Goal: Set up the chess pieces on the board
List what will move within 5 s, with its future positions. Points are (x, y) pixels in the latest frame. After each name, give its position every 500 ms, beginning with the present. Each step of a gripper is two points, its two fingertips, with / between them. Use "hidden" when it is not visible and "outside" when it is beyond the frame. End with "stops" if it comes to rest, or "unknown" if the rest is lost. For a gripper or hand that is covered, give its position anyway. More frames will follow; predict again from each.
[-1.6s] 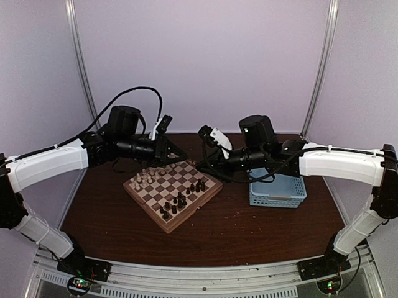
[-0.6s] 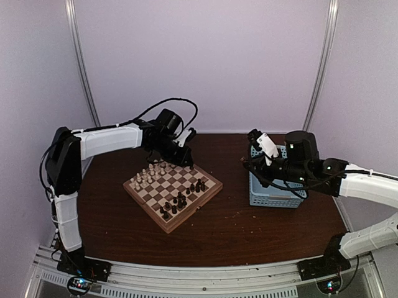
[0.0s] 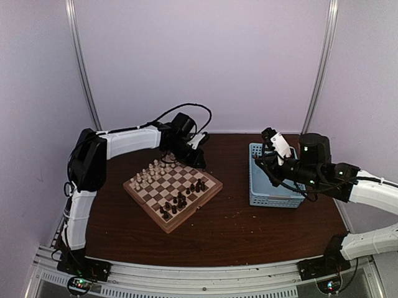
black chess pawn: (203, 169) (204, 172) (204, 175) stops
small black chess piece: (256, 158) (257, 158) (258, 158) (259, 158) (257, 160) (246, 163) (225, 158) (213, 153) (211, 155) (210, 159) (212, 159)
robot's left gripper: (203, 167)/(205, 167) (203, 173)/(204, 174) (202, 175)/(204, 175) (203, 176)/(205, 176) (202, 171)/(210, 175) (196, 141)/(205, 145) (201, 143)/(211, 140) (207, 148)/(213, 140) (208, 155)/(213, 148) (210, 160)/(212, 157) (211, 160)/(213, 158)
robot's right gripper: (256, 161)/(259, 159) (259, 161)/(262, 159) (259, 162)/(262, 160) (260, 162)/(262, 160) (260, 162)/(263, 160) (246, 171)/(248, 168) (223, 162)/(225, 160) (213, 159)/(215, 157) (211, 161)/(213, 158) (210, 162)/(212, 160) (211, 164)/(215, 157)

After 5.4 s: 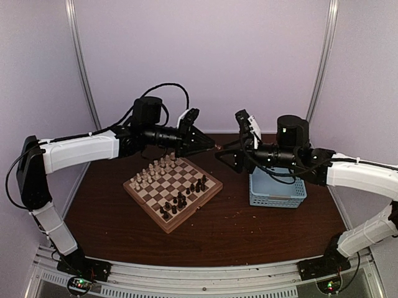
small black chess piece: (216, 147) (215, 124) (215, 116) (214, 115) (214, 114) (214, 115) (215, 120) (217, 147) (211, 177) (210, 181) (210, 183)
robot's left gripper: (213, 146)/(214, 144) (211, 124)/(211, 121) (212, 116)/(212, 112) (212, 116)/(212, 112) (212, 115)/(212, 112) (212, 115)/(211, 112) (204, 126)/(205, 114) (160, 127)/(171, 123) (146, 129)/(159, 129) (143, 133)/(157, 134) (142, 133)/(157, 134)
robot's right gripper: (215, 156)/(223, 148) (220, 126)/(226, 132) (213, 117)/(215, 123) (215, 114)/(215, 118) (215, 113)/(216, 117) (216, 113)/(217, 115) (220, 120)/(221, 122) (218, 150)/(221, 150) (212, 176)/(214, 175) (210, 181)/(212, 179) (210, 181)/(212, 179)

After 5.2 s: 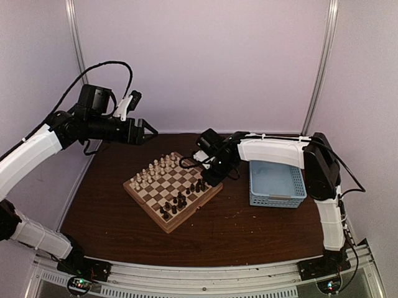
light blue plastic basket: (277, 177) (277, 177) (277, 177) (277, 177) (277, 177) (275, 180) (273, 184) stops
robot's left gripper: (143, 133)/(157, 134) (143, 134)/(158, 135) (143, 134)/(158, 135) (143, 134)/(158, 135) (148, 135)/(162, 136) (148, 137)/(162, 138) (148, 137)/(162, 138) (151, 136)/(164, 137) stops
robot's right gripper: (210, 181)/(212, 180) (210, 182)/(213, 180) (208, 181)/(214, 176) (229, 155)/(234, 151) (265, 181)/(269, 177) (260, 197)/(264, 194) (253, 203)/(257, 199) (252, 208)/(256, 204) (257, 196)/(260, 194) (289, 158)/(307, 159) (290, 171)/(303, 174)

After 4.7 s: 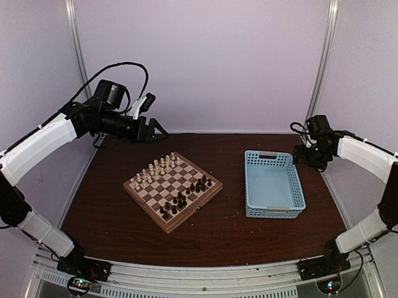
tall black chess piece: hidden hidden (261, 173) (264, 161) (256, 176) (260, 179) (256, 180) (257, 179) (258, 174) (237, 157) (212, 157)
light blue plastic basket: (274, 185) (274, 185) (269, 179) (266, 169) (265, 183) (264, 186) stops
robot's left gripper: (155, 137)/(168, 137) (153, 139)/(166, 139) (152, 142)/(165, 142) (151, 143)/(164, 143) (151, 143)/(164, 143) (152, 145)/(166, 145) (151, 146)/(165, 146) (150, 146)/(164, 147) (150, 145)/(165, 146) (165, 144)/(177, 140) (189, 157)/(197, 153)
robot's right gripper: (293, 160)/(311, 163) (292, 172)/(301, 175) (292, 173)/(293, 173) (295, 165)/(295, 165) (287, 177)/(297, 182) (285, 160)/(294, 161) (259, 170)/(268, 169) (255, 180)/(263, 179) (259, 178)/(262, 177) (239, 156)/(241, 155) (210, 164)/(212, 161)

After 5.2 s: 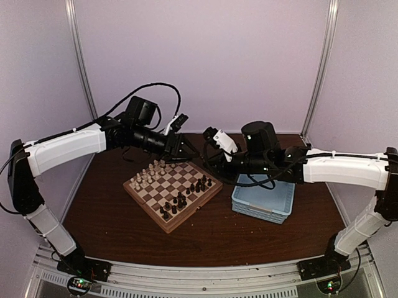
tall black chess piece: (203, 159) (201, 162) (200, 165) (198, 168) (192, 180) (192, 190) (191, 195) stops
robot's left gripper: (192, 159)/(199, 155) (197, 162)/(200, 160) (197, 164)/(201, 162) (197, 165)/(199, 164) (188, 177)/(191, 178) (190, 186)/(193, 187) (190, 193)/(193, 195) (192, 192)/(195, 194) (191, 189)/(195, 193) (191, 188)/(197, 193) (187, 187)/(193, 192)
robot's right gripper: (204, 166)/(206, 163) (198, 170)/(200, 167) (199, 170)/(201, 167) (197, 173)/(205, 161) (231, 170)/(245, 160) (251, 159)/(267, 153) stops

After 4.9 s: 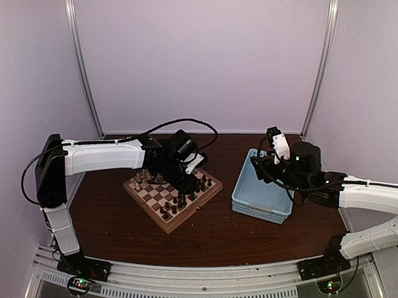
robot's left gripper: (188, 186)/(194, 191) (185, 190)/(191, 195) (185, 192)/(190, 197) (185, 194)/(189, 197) (185, 194)/(187, 196) (184, 194)/(188, 197) (182, 194)/(188, 199) (183, 196)/(185, 198) (185, 195)/(187, 197) stops

